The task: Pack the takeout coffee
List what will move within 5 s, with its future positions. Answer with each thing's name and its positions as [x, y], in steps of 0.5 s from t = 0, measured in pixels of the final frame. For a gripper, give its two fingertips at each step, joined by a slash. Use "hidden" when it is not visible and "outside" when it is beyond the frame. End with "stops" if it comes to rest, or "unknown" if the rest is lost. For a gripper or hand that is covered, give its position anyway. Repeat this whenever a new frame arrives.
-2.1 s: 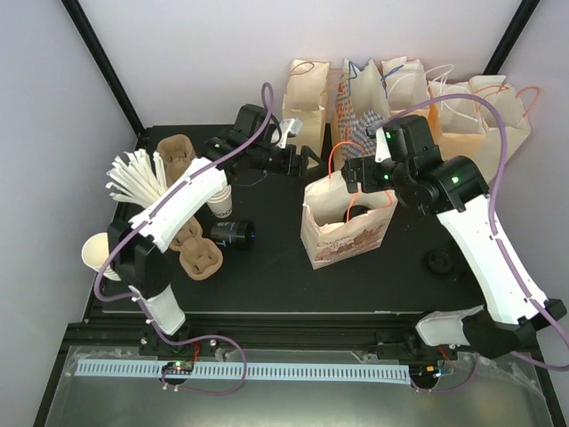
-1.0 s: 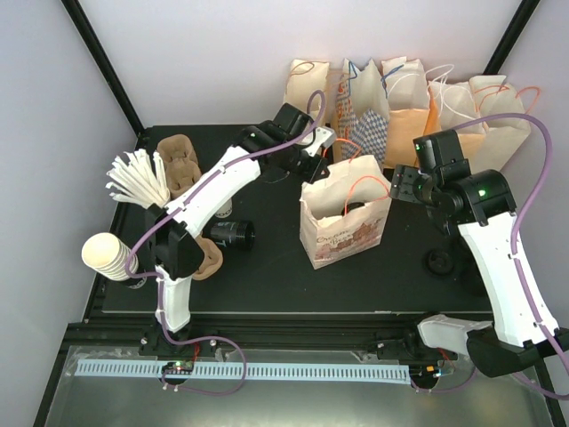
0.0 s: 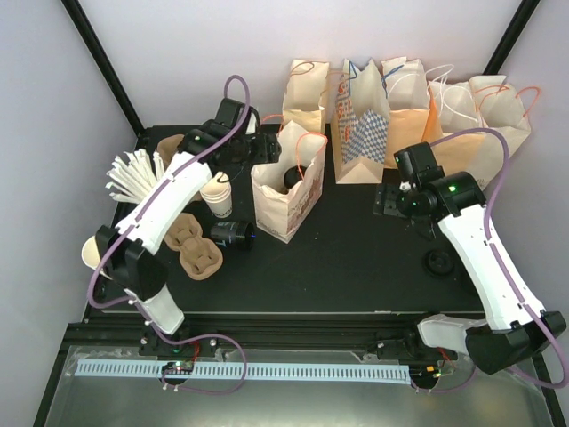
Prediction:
robot's left gripper: [251, 153]/[280, 149] [200, 161]/[237, 155] [177, 214]/[211, 202] [208, 237]/[238, 229] [210, 237]/[240, 231] [190, 191]/[211, 181] [194, 192]/[208, 182] [188, 191]/[199, 184] [192, 194]/[201, 189] [200, 188]/[202, 187] [199, 185]/[199, 185]
robot's right gripper: [378, 203]/[412, 210] [362, 207]/[394, 214] [355, 224]/[385, 232] [353, 238]/[380, 249] [346, 241]/[370, 253] [341, 234]/[365, 246] [342, 233]/[367, 242] [343, 233]/[368, 240] [343, 231]/[369, 239] [341, 227]/[367, 234] [338, 223]/[363, 229]

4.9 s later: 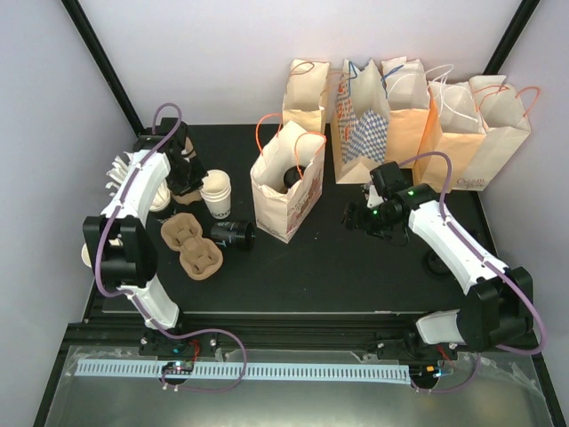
robot's left gripper: [200, 188]/[201, 187] [201, 189]/[202, 189] [203, 195]/[204, 194] [198, 195]/[203, 192] [192, 197]/[211, 186] [204, 237]/[223, 227] stops
robot's right gripper: [340, 225]/[366, 232] [331, 221]/[354, 226] [328, 222]/[350, 225] [327, 223]/[349, 226] [287, 247]/[304, 239] [239, 254]/[255, 246] [237, 236]/[250, 236] [241, 235]/[245, 235] [240, 236]/[243, 236] [238, 237]/[244, 238] [239, 239]/[239, 239]

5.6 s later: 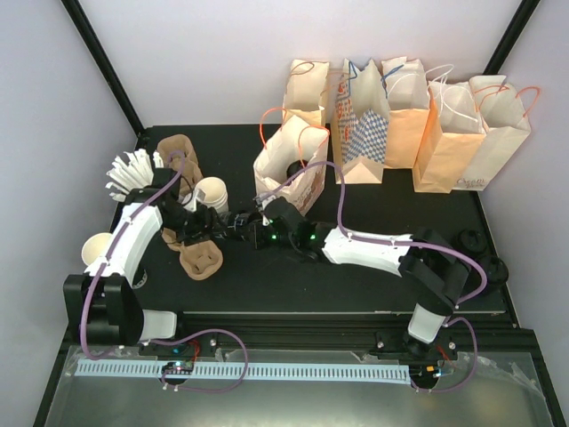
black coffee cup: [238, 225] [242, 225] [235, 225] [222, 223] [255, 228] [292, 235] [317, 245] [326, 254] stops
robot's left gripper: [209, 238]/[226, 229] [211, 239]/[228, 230] [198, 233]/[216, 224] [190, 232]/[208, 224] [184, 227]/[203, 218] [197, 225]/[213, 217] [235, 230]/[250, 225] [241, 232]/[256, 227] [248, 236]/[263, 232] [272, 248]/[288, 255] [275, 245]/[297, 261]
robot's right gripper: [245, 230]/[245, 230] [244, 230]/[244, 230] [237, 228]/[237, 228] [225, 225]/[225, 225] [217, 217]/[217, 217] [269, 215]/[270, 214] [324, 259]/[324, 258] [317, 266]/[328, 256] [307, 246]/[333, 231] [383, 220]/[418, 232] [412, 238]/[441, 259]

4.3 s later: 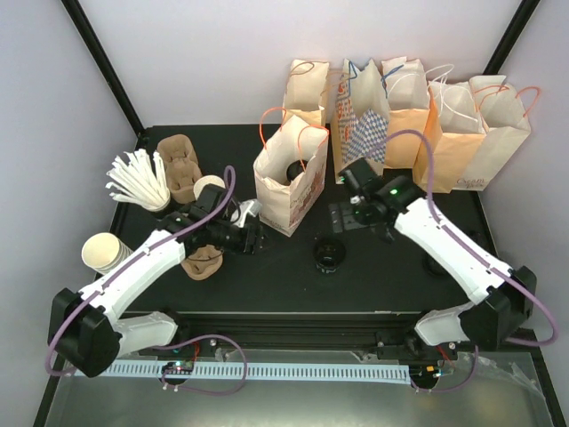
robot's left gripper: [262, 246]/[277, 247] [275, 247]/[296, 262] [273, 244]/[294, 262] [274, 237]/[295, 256] [273, 238]/[294, 257] [273, 238]/[294, 257] [272, 239]/[294, 258] [269, 244]/[292, 261] [269, 246]/[293, 261] [273, 244]/[297, 258] [274, 244]/[298, 257]
robot's right gripper: [336, 220]/[372, 215] [403, 237]/[434, 256] [423, 241]/[450, 264] [424, 243]/[450, 266] [427, 247]/[451, 270] [425, 251]/[449, 273] [422, 247]/[443, 266] [404, 232]/[434, 250] [425, 242]/[452, 262] [422, 244]/[445, 263] [422, 245]/[444, 263]

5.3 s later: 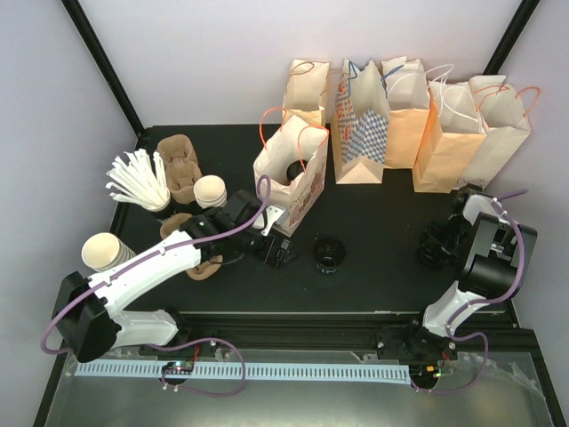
black cup lid: [433, 255] [413, 244] [371, 238] [338, 246] [330, 251] stops
robot's left gripper: [274, 243]/[298, 257] [273, 245]/[297, 258] [275, 246]/[299, 256] [285, 253]/[302, 255] [288, 262]/[301, 261] [294, 264]/[302, 262] [299, 263]/[306, 261] [302, 261]/[309, 259] [302, 261]/[309, 259] [300, 263]/[307, 260] [305, 264]/[311, 259]
robot's right gripper: [422, 246]/[443, 263] [412, 238]/[434, 253] [358, 228]/[382, 233] [321, 241]/[348, 239] [320, 248]/[348, 242] [317, 253]/[345, 247] [316, 253]/[344, 248] [313, 257]/[342, 250] [312, 253]/[345, 245] [320, 243]/[346, 238] [335, 243]/[348, 244]

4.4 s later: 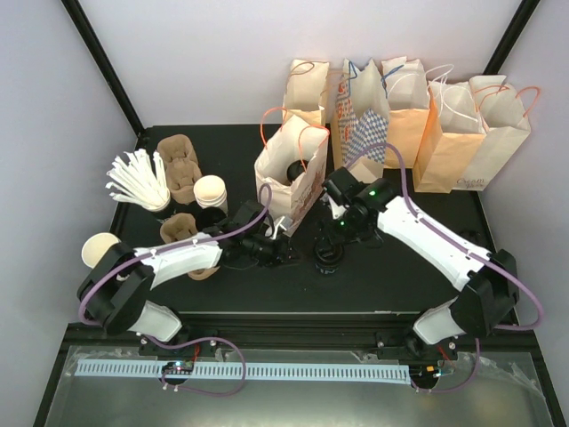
robot's left gripper: [298, 262]/[305, 260] [304, 265]/[310, 261] [309, 260]/[314, 256] [313, 256]/[317, 253] [313, 257]/[317, 254] [314, 256]/[317, 254] [315, 256]/[319, 254] [317, 257]/[320, 255] stops
robot's right gripper: [319, 244]/[345, 238] [333, 242]/[348, 243] [337, 243]/[346, 245] [338, 243]/[344, 244] [337, 248]/[344, 249] [337, 248]/[345, 250] [338, 248]/[345, 250] [339, 249]/[347, 251] stops

